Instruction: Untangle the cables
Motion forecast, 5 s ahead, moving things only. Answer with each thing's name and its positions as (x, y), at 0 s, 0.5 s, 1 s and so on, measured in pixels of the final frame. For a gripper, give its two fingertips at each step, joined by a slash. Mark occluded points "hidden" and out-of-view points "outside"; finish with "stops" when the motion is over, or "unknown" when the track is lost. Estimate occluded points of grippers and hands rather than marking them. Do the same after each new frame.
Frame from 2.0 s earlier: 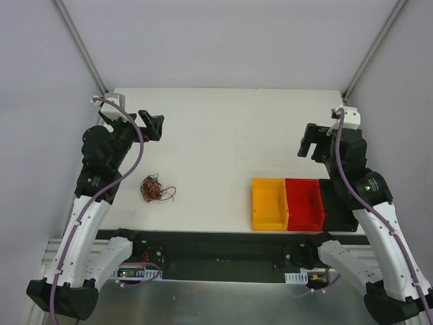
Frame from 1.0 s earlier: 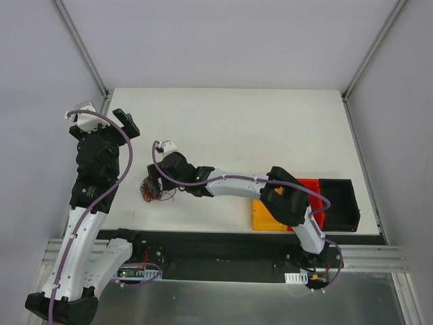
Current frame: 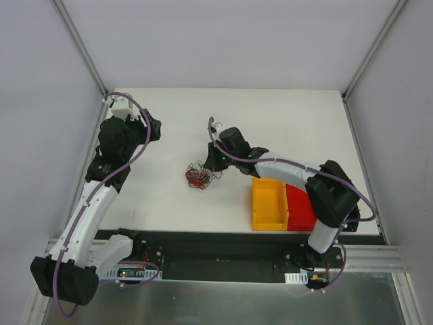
tangle of red and black cables: (200, 176) (200, 180) (201, 183) (201, 184) (202, 180) (204, 173) (202, 174) (198, 160) (206, 157) (208, 169) (197, 167)
thin black cable: (200, 174) (201, 179) (203, 183) (203, 184) (203, 180) (204, 172) (202, 172) (198, 159) (207, 159) (210, 169) (200, 165)
thin red cable: (198, 176) (198, 180) (199, 183) (199, 184) (200, 180) (202, 173) (200, 174) (198, 159) (205, 156) (207, 167) (197, 166)
thin curly red cable: (198, 177) (199, 181) (199, 185) (200, 185) (201, 181) (203, 175) (201, 175) (198, 160) (207, 155) (209, 166) (198, 165)
robot's left gripper: (144, 123)/(159, 121) (177, 153)/(186, 146) (179, 148)/(187, 141) (181, 144)/(187, 138) (185, 141)/(189, 138) (185, 140)/(195, 138) (193, 180)/(205, 174) (189, 180)/(193, 177) (179, 172)/(191, 168) (189, 172)/(201, 171) (192, 163)/(206, 157)
robot's right gripper: (204, 167)/(204, 167) (208, 172)/(211, 171) (196, 173)/(200, 172) (193, 180)/(197, 179) (196, 176)/(196, 176) (199, 169)/(199, 169) (196, 164)/(196, 164) (202, 145)/(202, 145) (209, 125)/(209, 125) (201, 139)/(201, 139) (191, 145)/(191, 145)

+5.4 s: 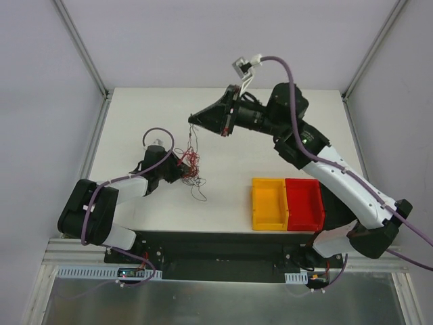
tangle of red and black cables: (189, 167) (193, 171) (198, 175) (197, 178) (191, 177) (186, 177) stops
thin black cable: (192, 163) (195, 162) (199, 167) (202, 167) (207, 159) (216, 153) (241, 158) (255, 160) hidden hidden hidden
thin red cable: (189, 165) (193, 170) (197, 175) (196, 178) (189, 177) (183, 176) (179, 173) stops
thin curly red cable: (191, 164) (194, 170) (198, 175) (197, 178) (191, 177) (185, 176) stops
robot's left gripper: (185, 172)/(191, 168) (163, 169)/(165, 167) (170, 166)/(181, 164) (199, 159)/(205, 164) (192, 153)/(192, 153) (166, 174)/(167, 174) (170, 162)/(188, 160) (171, 134)/(190, 140) (168, 142)/(189, 151) stops
robot's right gripper: (190, 119)/(190, 119) (214, 86)/(214, 86) (193, 132)/(193, 132) (193, 135)/(193, 135) (196, 135)/(196, 135) (214, 114)/(214, 114) (213, 121)/(213, 121) (313, 135)/(313, 135) (348, 149)/(348, 149) (362, 132)/(362, 132) (347, 154)/(347, 154)

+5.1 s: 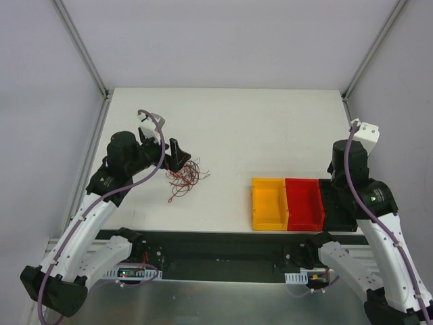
tangle of red and black cables: (183, 175) (183, 175) (183, 175) (183, 175) (183, 175) (183, 175) (188, 173) (195, 155) (192, 166) (199, 169) (187, 165)
thin red cable: (177, 172) (177, 172) (177, 172) (177, 172) (177, 172) (177, 172) (183, 164) (189, 148) (189, 153) (193, 152) (196, 129)
thin curly red cable: (183, 175) (183, 175) (183, 175) (183, 175) (183, 175) (183, 175) (187, 171) (194, 154) (192, 165) (197, 167) (188, 161)
robot's left gripper: (170, 145)/(191, 154) (170, 145)/(191, 154) (171, 146)/(191, 155) (171, 146)/(192, 155) (141, 144)/(166, 141) (118, 147)/(143, 138) (130, 146)/(155, 140) (163, 143)/(179, 146) (181, 147)/(194, 151) (190, 180)/(191, 180) (180, 180)/(180, 180)
robot's right gripper: (344, 158)/(344, 158) (333, 182)/(333, 182) (331, 185)/(334, 189) (322, 165)/(335, 173) (211, 164)/(223, 160) (165, 161)/(174, 155) (171, 159)/(171, 159) (183, 134)/(183, 134) (183, 131)/(183, 131) (182, 114)/(182, 114) (209, 71)/(209, 71)

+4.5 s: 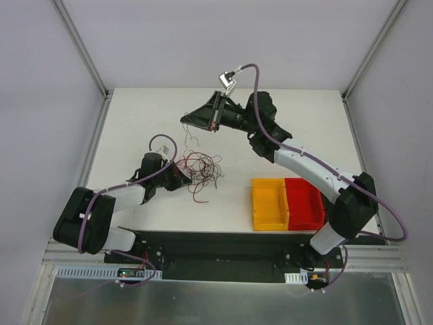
tangle of red and black cables: (200, 169) (187, 165) (187, 170) (172, 169) (156, 167) (163, 174) (171, 176) stops
thin red cable: (194, 154) (193, 130) (234, 119) (249, 121) (256, 124) (257, 129) (249, 134) (250, 133) (249, 132) (221, 124) (252, 156)
thin curly red cable: (198, 168) (187, 161) (204, 166) (191, 168) (176, 167) (186, 174) (192, 175) stops
robot's left gripper: (191, 180)/(192, 179) (180, 180)/(180, 179) (164, 180)/(164, 179) (137, 169)/(137, 168) (105, 161)/(106, 160) (119, 159)/(125, 156) (177, 145)/(197, 150) (200, 149)/(219, 152) (210, 143)/(210, 143) (197, 91)/(197, 92) (227, 137)/(227, 137)
robot's right gripper: (182, 119)/(182, 119) (205, 71)/(205, 71) (278, 53)/(278, 53) (299, 70)/(299, 70) (348, 79)/(348, 79) (347, 77)/(347, 77) (285, 102)/(285, 102) (288, 99)/(288, 99) (283, 111)/(283, 111) (245, 124)/(245, 124) (248, 138)/(248, 138)

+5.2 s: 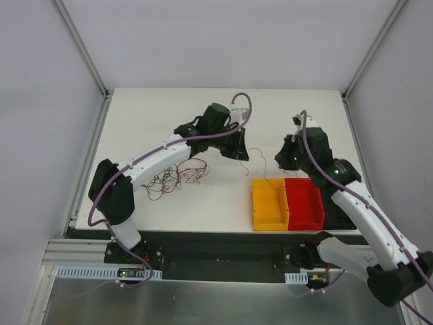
thin red cable: (267, 171) (299, 183) (325, 195) (348, 198) (354, 184) (340, 186) (326, 178) (309, 193) (306, 201) stops
robot's left gripper: (249, 158)/(249, 158) (293, 181)/(298, 183) (285, 180)/(299, 189) (269, 161)/(283, 172) (222, 122)/(239, 137) (205, 134)/(224, 150) (201, 131)/(221, 148) (201, 131)/(220, 148) stops
robot's right gripper: (277, 157)/(277, 157) (338, 188)/(338, 188) (354, 194)/(354, 194) (382, 185)/(382, 185) (404, 150)/(404, 150) (356, 146)/(356, 146) (354, 141)/(354, 141) (305, 165)/(305, 165) (299, 186)/(299, 186) (307, 195)/(307, 195) (304, 185)/(311, 188)

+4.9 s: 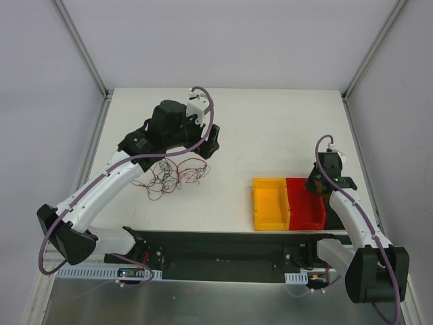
thin curly red cable: (193, 175) (193, 175) (193, 175) (193, 175) (193, 175) (193, 175) (196, 174) (210, 167) (241, 132) (262, 128) (256, 150)
robot's left gripper: (198, 130)/(219, 146) (198, 132)/(219, 146) (197, 131)/(219, 145) (187, 129)/(210, 137) (168, 124)/(193, 128) (168, 123)/(193, 126) (170, 124)/(195, 127) (193, 154)/(201, 152) (200, 171)/(205, 168) (198, 161)/(211, 157) (223, 142)/(232, 151)
robot's right gripper: (309, 186)/(311, 187) (297, 189)/(310, 196) (295, 204)/(297, 205) (299, 179)/(318, 189) (233, 167)/(246, 167) (206, 171)/(214, 171) (209, 167)/(209, 167) (222, 153)/(222, 153) (255, 112)/(255, 112) (276, 101)/(276, 101) (275, 132)/(275, 132)

